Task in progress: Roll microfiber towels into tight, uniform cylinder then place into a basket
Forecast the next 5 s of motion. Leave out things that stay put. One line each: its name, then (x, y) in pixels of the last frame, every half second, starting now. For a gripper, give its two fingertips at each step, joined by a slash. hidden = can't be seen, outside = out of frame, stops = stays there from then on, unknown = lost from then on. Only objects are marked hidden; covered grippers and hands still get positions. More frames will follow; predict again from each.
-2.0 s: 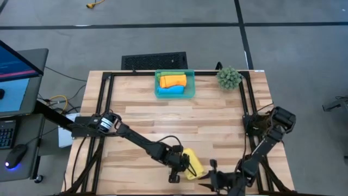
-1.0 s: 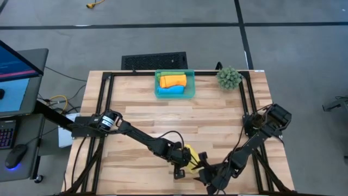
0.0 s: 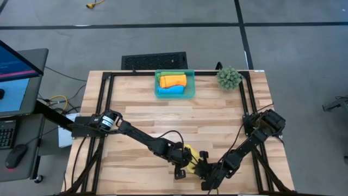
yellow microfiber towel: (191, 159) (193, 158) (194, 159) (194, 160) (194, 160) (195, 161) (196, 161) (195, 168) (193, 170) (192, 172) (191, 174)
robot's left gripper: (185, 165)/(185, 165) (186, 164)/(186, 164) (185, 162)/(184, 167) (182, 159)/(180, 164) (185, 158)/(182, 161) (187, 155)/(183, 158) (186, 158)/(185, 160) (179, 168)/(178, 169) (175, 173)/(175, 173) (176, 170)/(176, 170) (178, 169)/(178, 169)
robot's right gripper: (193, 173)/(193, 169) (195, 171)/(195, 171) (196, 172)/(196, 172) (197, 174)/(197, 174) (197, 174)/(197, 174) (197, 174)/(197, 174) (198, 175)/(198, 175) (199, 179)/(199, 179) (198, 183)/(198, 182) (198, 186)/(198, 186) (199, 189)/(199, 189)

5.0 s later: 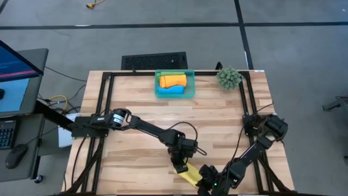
robot's left gripper: (178, 169)/(178, 169) (177, 173)/(177, 173) (177, 172)/(177, 172) (177, 171)/(178, 172) (177, 171)/(177, 172) (177, 171)/(177, 172) (176, 172)/(177, 172) (176, 172)/(177, 172) (175, 170)/(177, 173) (174, 159)/(174, 163) (180, 172)/(178, 176)
robot's right gripper: (199, 189)/(199, 189) (199, 192)/(199, 191) (198, 192)/(199, 189) (200, 193)/(202, 189) (208, 195)/(208, 191) (191, 187)/(191, 182) (194, 184)/(194, 180) (195, 181)/(196, 177) stops

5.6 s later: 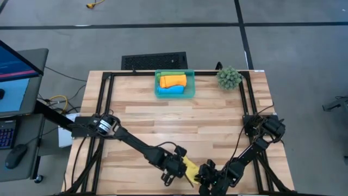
yellow microfiber towel: (189, 170) (189, 169) (191, 170) (192, 169) (192, 168) (192, 167) (192, 166) (191, 164) stops
robot's right gripper: (194, 179)/(195, 176) (194, 180)/(195, 177) (200, 184)/(200, 180) (204, 192)/(203, 188) (203, 191)/(201, 184) (200, 188)/(197, 179) (197, 176)/(195, 167) (197, 172)/(197, 164) (199, 168)/(199, 167) stops

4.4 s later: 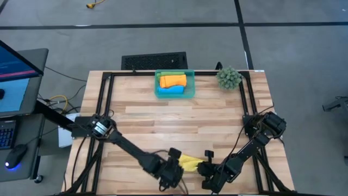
robot's left gripper: (178, 164)/(177, 169) (179, 167)/(177, 171) (184, 163)/(181, 170) (181, 167)/(176, 174) (182, 159)/(177, 166) (181, 166)/(177, 173) (182, 170)/(177, 177) (182, 166)/(177, 173) (184, 160)/(180, 167) (183, 173)/(178, 180) (183, 168)/(178, 176)

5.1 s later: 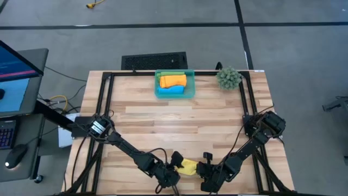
yellow microfiber towel: (188, 167) (188, 167) (188, 167) (188, 167) (188, 171) (188, 176) (187, 180) (187, 178) (185, 177) stops
robot's left gripper: (183, 167)/(178, 175) (185, 172)/(180, 179) (183, 169)/(178, 176) (182, 168)/(177, 175) (182, 164)/(181, 168) (178, 176)/(178, 177) (175, 178)/(175, 179) (175, 176)/(176, 176) (174, 175)/(174, 175) (170, 174)/(171, 175) (170, 174)/(171, 175)
robot's right gripper: (197, 172)/(197, 171) (197, 172)/(197, 171) (197, 172)/(197, 171) (197, 172)/(197, 171) (197, 176)/(197, 175) (197, 184)/(197, 183) (196, 190)/(196, 190) (197, 184)/(198, 183) (195, 185)/(196, 181) (201, 186)/(202, 180) (191, 185)/(191, 180)

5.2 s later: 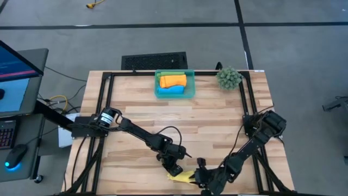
robot's left gripper: (170, 174)/(171, 175) (170, 174)/(171, 175) (170, 174)/(171, 174) (170, 174)/(171, 174) (170, 174)/(171, 174) (170, 174)/(171, 174) (171, 173)/(172, 174) (172, 172)/(173, 174) (170, 172)/(171, 177) (163, 162)/(163, 168) (157, 164)/(157, 171)
robot's right gripper: (190, 183)/(189, 178) (190, 181)/(190, 176) (193, 185)/(193, 180) (190, 176)/(190, 169) (189, 179)/(189, 168) (188, 180)/(189, 170) (191, 180)/(191, 179) (191, 181)/(191, 180) (192, 181)/(192, 180) (192, 179)/(192, 178) (188, 173)/(188, 172)

